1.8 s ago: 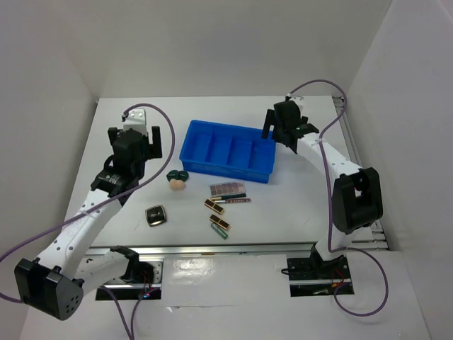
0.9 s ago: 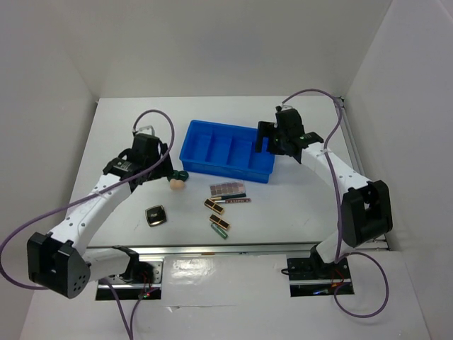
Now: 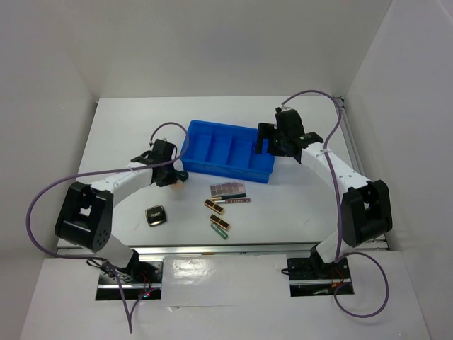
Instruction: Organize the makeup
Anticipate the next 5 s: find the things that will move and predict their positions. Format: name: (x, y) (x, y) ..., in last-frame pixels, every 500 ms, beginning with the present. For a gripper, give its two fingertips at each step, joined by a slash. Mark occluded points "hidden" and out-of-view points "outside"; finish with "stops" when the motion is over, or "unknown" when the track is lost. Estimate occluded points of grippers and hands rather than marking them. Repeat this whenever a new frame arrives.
beige makeup sponge: (177, 185) (177, 159) (215, 140) (217, 150) (214, 160) (211, 161) stops
black square compact: (156, 215) (156, 215) (156, 215) (156, 215) (156, 215) (156, 215) (156, 215) (156, 215) (157, 214) hidden (196, 140)
robot's left gripper: (171, 182)/(173, 182) (171, 159)/(171, 159) (211, 137)/(211, 137) (209, 135)/(227, 133) (157, 181)/(180, 174) (146, 220)/(168, 209) (144, 219)/(164, 207) (148, 221)/(166, 210) (149, 214)/(166, 204) (163, 148)/(182, 142) (187, 140)/(204, 140)
robot's right gripper: (256, 149)/(278, 151) (257, 149)/(279, 151) (261, 144)/(284, 147) (267, 145)/(290, 148) (267, 146)/(290, 150) (265, 148)/(288, 151) (265, 148)/(287, 151) (265, 148)/(287, 151) (264, 149)/(287, 152) (264, 148)/(287, 152) (269, 147)/(291, 150)

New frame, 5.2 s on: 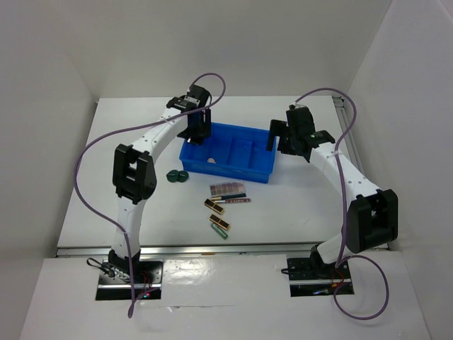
black square compact: (196, 140) (197, 144) stops
dark green round puff: (173, 176) (173, 176) (173, 176) (173, 176) (173, 176) (173, 176) (171, 176) hidden hidden (212, 152) (214, 154)
robot's left gripper: (187, 138)/(205, 138) (190, 142)/(207, 142) (191, 144)/(208, 144) (193, 142)/(210, 142) (169, 162)/(180, 160) (167, 180)/(180, 176) (173, 175)/(173, 175) (173, 162)/(173, 162) (221, 134)/(221, 134) (212, 143)/(225, 144) (183, 171)/(197, 170)

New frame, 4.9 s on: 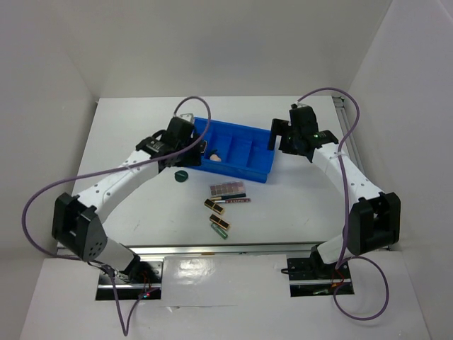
dark green round puff: (181, 176) hidden hidden hidden hidden (221, 142) stops
robot's left gripper: (187, 162)/(201, 162) (180, 180)/(192, 180) (184, 174)/(188, 174) (179, 175)/(179, 175) (213, 143)/(213, 143) (225, 141)/(229, 141) (211, 138)/(225, 138) (170, 140)/(186, 135) (167, 150)/(183, 145) stops
robot's right gripper: (270, 146)/(292, 150) (268, 144)/(291, 148) (269, 144)/(291, 148) (269, 144)/(291, 148) (269, 145)/(292, 149) (273, 143)/(296, 148) (266, 152)/(287, 151) (210, 217)/(222, 205) (210, 214)/(222, 205) (207, 212)/(219, 204) (207, 209)/(214, 203)

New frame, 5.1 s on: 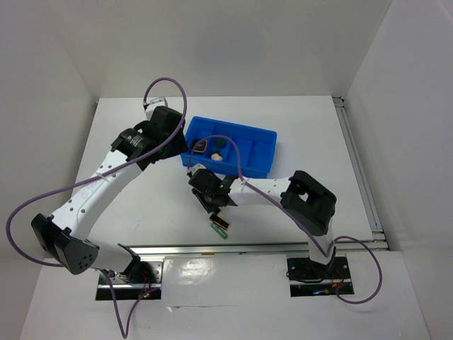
black and gold lipstick: (212, 207) hidden (247, 137) (245, 142) (245, 150) stops
robot's left gripper: (167, 150)/(183, 145) (162, 146)/(178, 141) (153, 144)/(170, 137) (152, 146)/(169, 140) (152, 148)/(169, 141) (152, 148)/(169, 142) (152, 149)/(169, 142) (152, 149)/(169, 143) (152, 149)/(169, 143) stops
robot's right gripper: (207, 207)/(213, 202) (201, 181)/(206, 178) (244, 132)/(249, 133) (242, 138)/(247, 139) (234, 139)/(246, 141) (211, 179)/(224, 172) (213, 229)/(225, 216) (215, 235)/(222, 227) (217, 237)/(224, 230) (217, 228)/(220, 224) (228, 175)/(232, 173)

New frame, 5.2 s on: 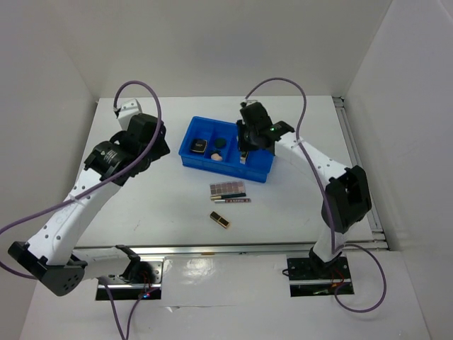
black and gold lipstick: (220, 220) (220, 220) (220, 220) (220, 220) hidden hidden hidden hidden hidden (234, 148) (234, 148)
robot's right gripper: (239, 147)/(243, 147) (234, 149)/(244, 150) (226, 156)/(241, 153) (212, 220)/(227, 206) (218, 227)/(226, 218) (220, 188)/(224, 185) (240, 141)/(245, 141) (239, 148)/(244, 148) (233, 149)/(247, 149) (223, 182)/(231, 176) (226, 204)/(232, 198)

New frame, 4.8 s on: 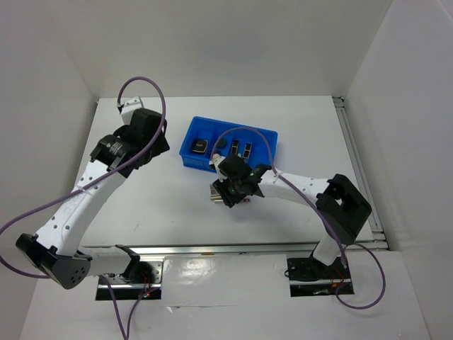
slim red lip gloss: (232, 201) (232, 201) (231, 199) (232, 201) (230, 216) (244, 163) (258, 147) (252, 156) stops
robot's left gripper: (144, 149)/(161, 142) (144, 149)/(161, 143) (144, 149)/(161, 143) (144, 149)/(161, 143) (144, 149)/(161, 143) (144, 150)/(161, 143) (182, 180)/(197, 181) (200, 188)/(213, 195) (221, 188)/(231, 198) (224, 185)/(232, 193) (229, 191)/(232, 195)
robot's right gripper: (225, 203)/(232, 197) (226, 205)/(233, 199) (225, 202)/(232, 196) (224, 203)/(231, 198) (223, 212)/(225, 210) (237, 155)/(240, 154) (258, 141)/(261, 142) (256, 129)/(267, 132) (299, 125)/(311, 131) (303, 131)/(314, 136) (302, 131)/(314, 136)

